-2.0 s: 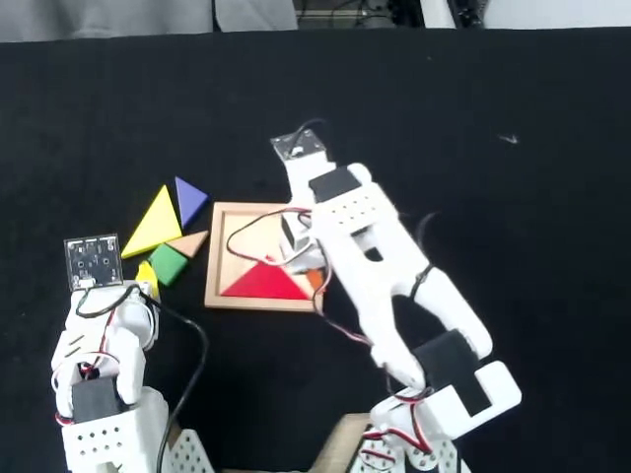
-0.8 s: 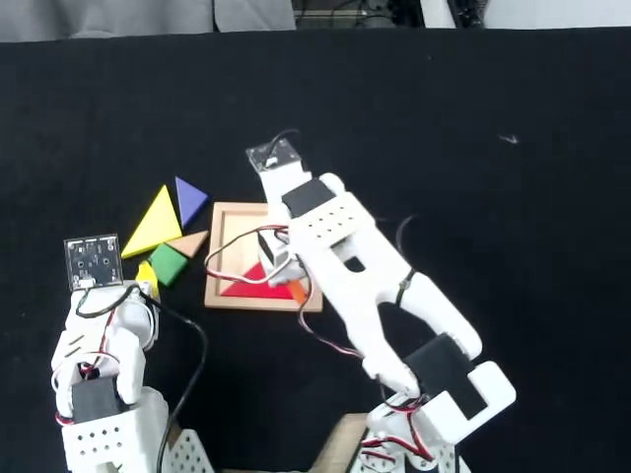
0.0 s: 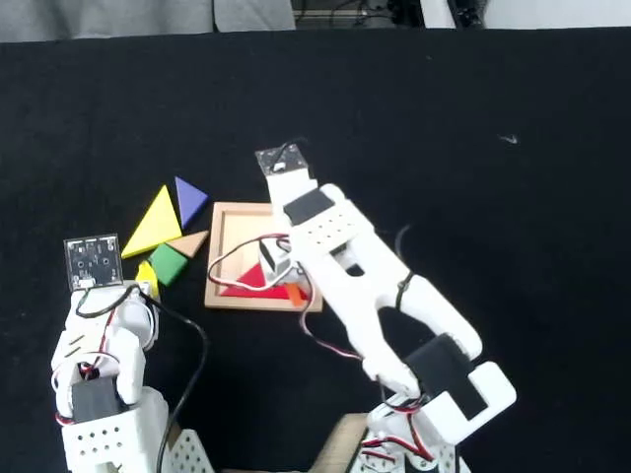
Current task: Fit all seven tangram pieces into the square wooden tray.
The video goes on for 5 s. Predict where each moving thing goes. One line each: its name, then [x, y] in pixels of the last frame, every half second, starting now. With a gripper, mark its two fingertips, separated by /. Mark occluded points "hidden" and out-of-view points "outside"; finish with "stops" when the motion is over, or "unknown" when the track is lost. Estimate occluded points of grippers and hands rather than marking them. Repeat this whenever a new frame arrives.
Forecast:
orange parallelogram: [293, 284] [295, 270] [297, 262] [298, 261] stops
right gripper: [304, 278]/[282, 284] [307, 268]/[284, 272] [310, 263]/[286, 265] [311, 258]/[286, 261] [312, 247]/[284, 252] [308, 239]/[282, 245] [305, 231]/[280, 238] [302, 230]/[279, 239] [300, 239]/[280, 249] [299, 247]/[280, 260] [298, 255]/[283, 267]

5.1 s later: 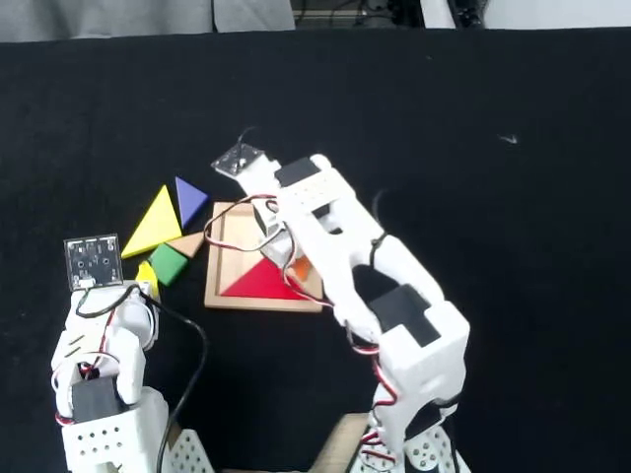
square wooden tray: [266, 256] [266, 256] [272, 258] [274, 258] [274, 258] [277, 259] [277, 259] [277, 259] [272, 271] stops
large red triangle: [265, 282] [265, 282] [269, 284] [270, 285] [270, 285] [271, 286] [271, 286] [271, 286] [273, 298] stops
orange parallelogram: [299, 257] [298, 257] [303, 265] [308, 266] [309, 271] [310, 273] [310, 273] [310, 273] [307, 278] stops
right gripper: [299, 255]/[284, 268] [291, 242]/[275, 254] [293, 251]/[280, 262] [305, 236]/[291, 245] [311, 239]/[297, 248] [316, 235]/[302, 243] [336, 226]/[322, 231] [335, 235]/[322, 240] [326, 235]/[312, 241] [319, 227]/[306, 234] [357, 226]/[341, 233]

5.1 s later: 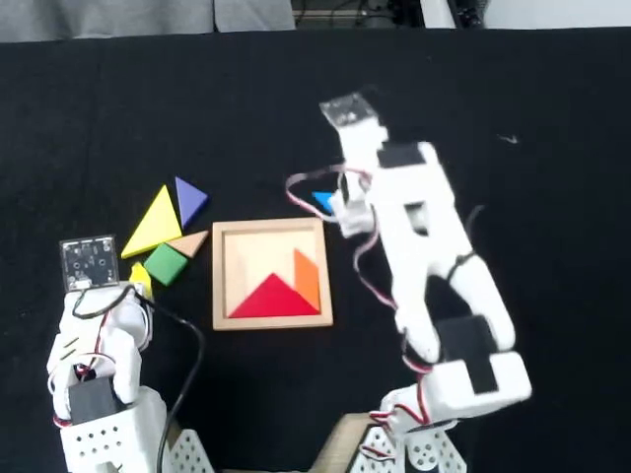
purple triangle: [189, 201] [189, 201] [189, 201] [189, 201] [189, 201] [189, 201] hidden [178, 174] [176, 184] [175, 193] [179, 200]
left gripper: [130, 277]/[139, 264] [130, 252]/[160, 237] [150, 203]/[194, 182] [161, 197]/[202, 177] [167, 204]/[207, 189] [171, 211]/[214, 195] [171, 205]/[204, 195] [165, 187]/[202, 172] [163, 185]/[199, 173] [163, 185]/[199, 176] [173, 195]/[213, 188]
right gripper: [367, 227]/[350, 233] [373, 234]/[355, 237] stops

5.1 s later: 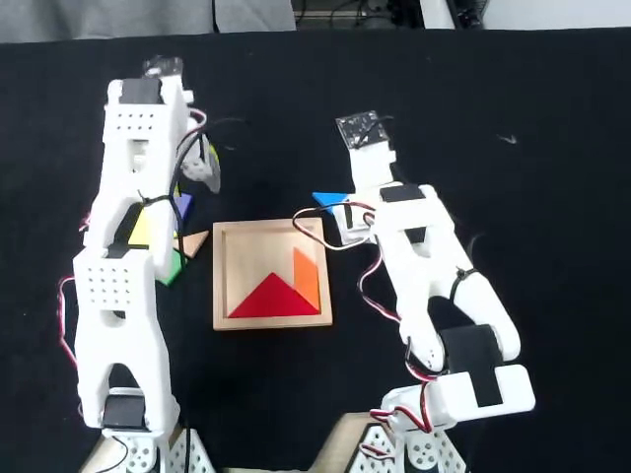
left gripper: [175, 197]/[216, 190] [168, 202]/[208, 192] [162, 206]/[200, 193] [160, 210]/[197, 195] [164, 214]/[202, 197] [169, 218]/[206, 199] [165, 215]/[202, 194] [160, 212]/[192, 193] [164, 199]/[192, 185] [167, 191]/[196, 190] [156, 199]/[187, 222]

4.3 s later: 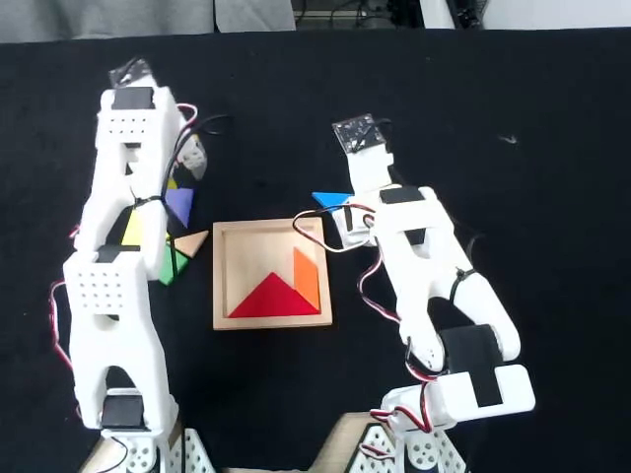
left gripper: [172, 188]/[200, 177] [160, 196]/[191, 209] [152, 190]/[187, 210] [145, 197]/[180, 200] [126, 228]/[163, 227] [130, 249]/[166, 246] [137, 263]/[174, 258] [137, 263]/[174, 258] [138, 263]/[175, 258] [147, 261]/[190, 252] [128, 255]/[170, 242]

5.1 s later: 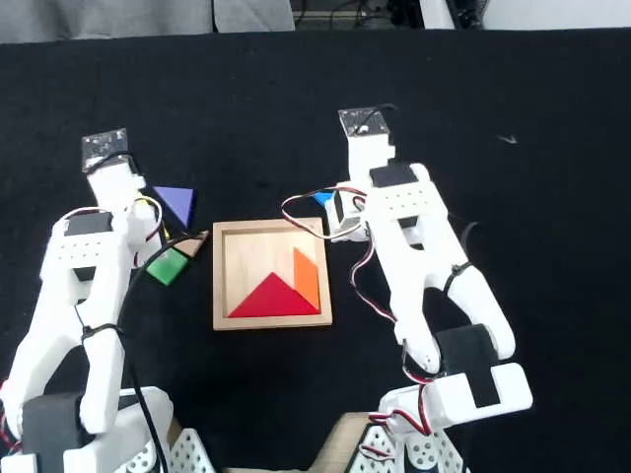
green square: [166, 264] [166, 264] [166, 264] [165, 264] [162, 265] [160, 271] [170, 287] [175, 293] stops
left gripper: [123, 253]/[164, 239] [112, 243]/[154, 235] [122, 239]/[162, 238] [146, 241]/[187, 255] [138, 250]/[180, 265] [129, 247]/[173, 258] [114, 239]/[154, 248] [108, 229]/[151, 234] [117, 224]/[165, 231] [120, 222]/[166, 228] [123, 225]/[170, 232]

